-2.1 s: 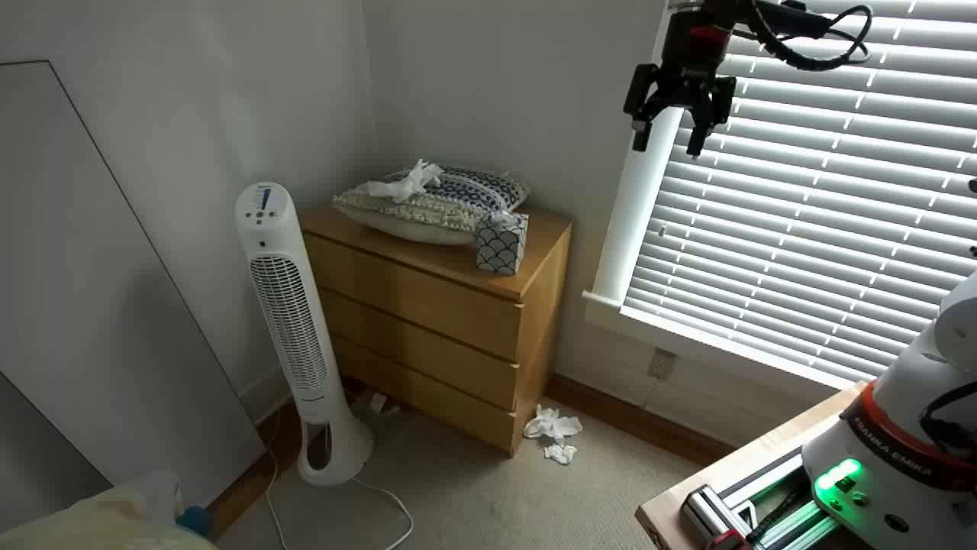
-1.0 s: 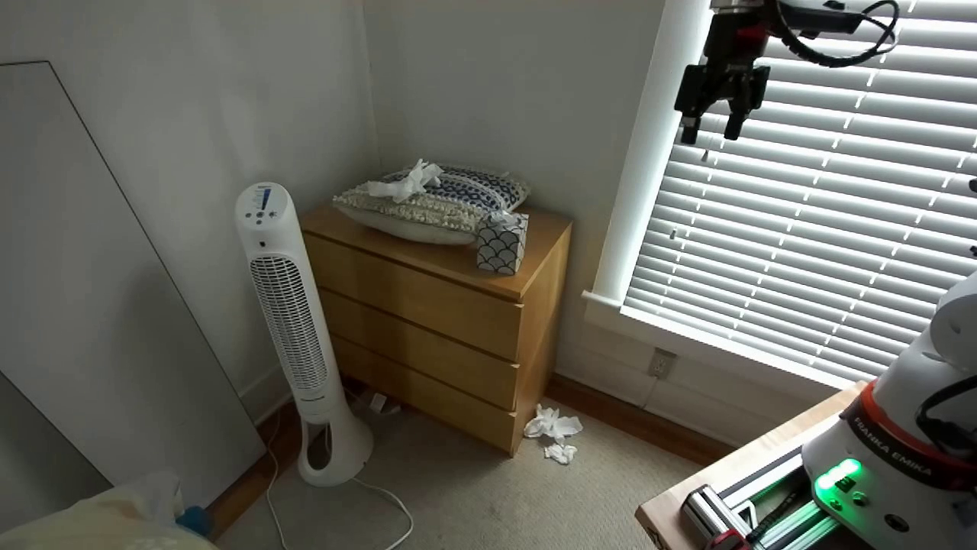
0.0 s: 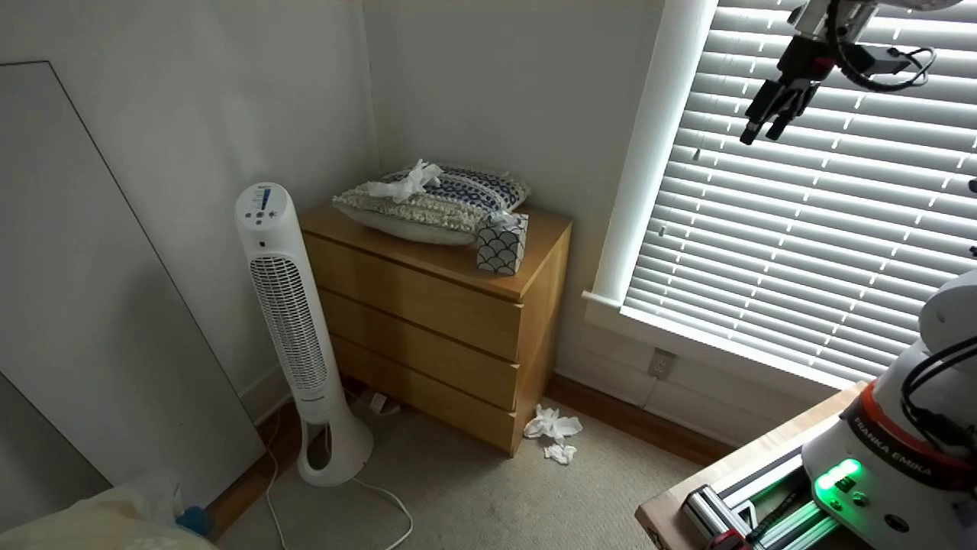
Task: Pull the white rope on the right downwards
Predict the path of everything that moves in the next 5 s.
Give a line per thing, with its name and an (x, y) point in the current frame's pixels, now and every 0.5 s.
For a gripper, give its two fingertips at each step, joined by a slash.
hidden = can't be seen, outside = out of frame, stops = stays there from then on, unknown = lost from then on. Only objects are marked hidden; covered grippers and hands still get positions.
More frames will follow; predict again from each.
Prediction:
gripper: (771, 138)/(747, 144) (769, 137)/(745, 142) (755, 133)/(734, 141) (740, 145)/(722, 151) (736, 151)/(717, 158) (724, 156)/(712, 161) (721, 154)/(709, 160) (716, 154)/(707, 158) (709, 152)/(703, 154) stops

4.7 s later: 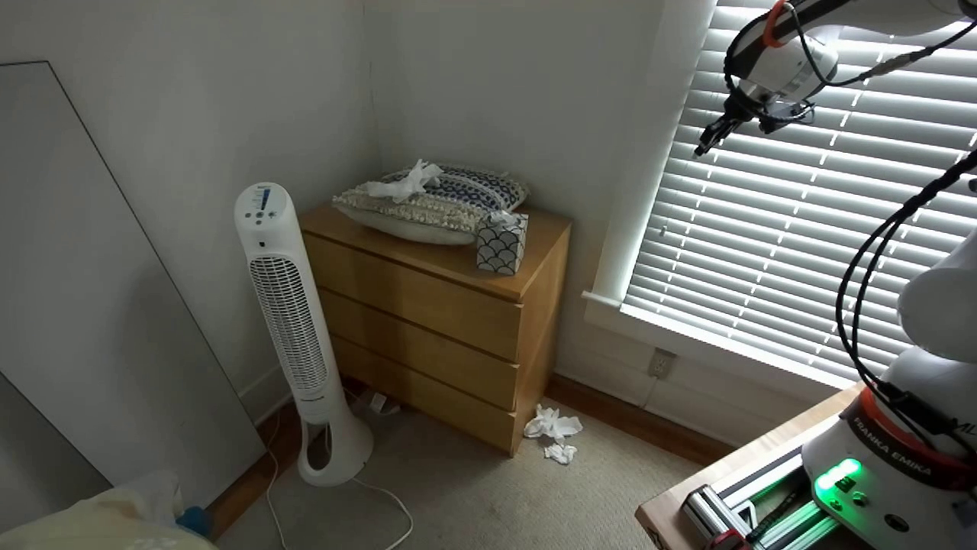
white pull cord with tassel: (721, 81) (722, 81) (722, 81) (723, 81) (724, 81) (724, 81) (724, 84) (726, 89) (728, 94) (721, 102) (714, 108)
gripper: (703, 152)/(698, 155) (702, 153)/(699, 154) (706, 148)/(695, 154) (701, 153)/(699, 154) (705, 154)/(697, 157) (702, 156)/(699, 157) (705, 158)/(697, 160) (704, 163)/(700, 164) (709, 189)/(705, 190) (699, 205)/(694, 205) (683, 218)/(678, 218)

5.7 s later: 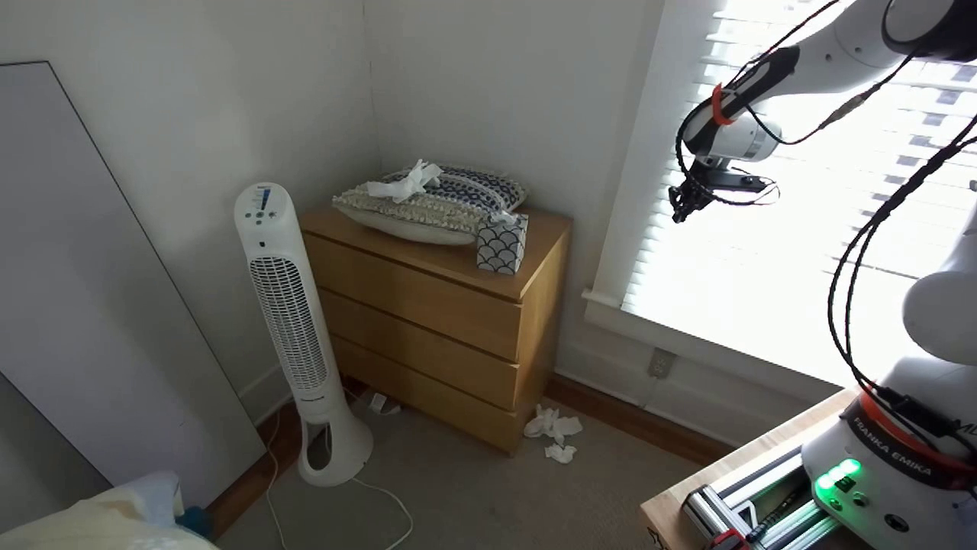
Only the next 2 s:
gripper: (680, 222)/(675, 222) (681, 227)/(675, 227) (681, 229)/(676, 229) (685, 225)/(672, 225) (695, 207)/(664, 205)

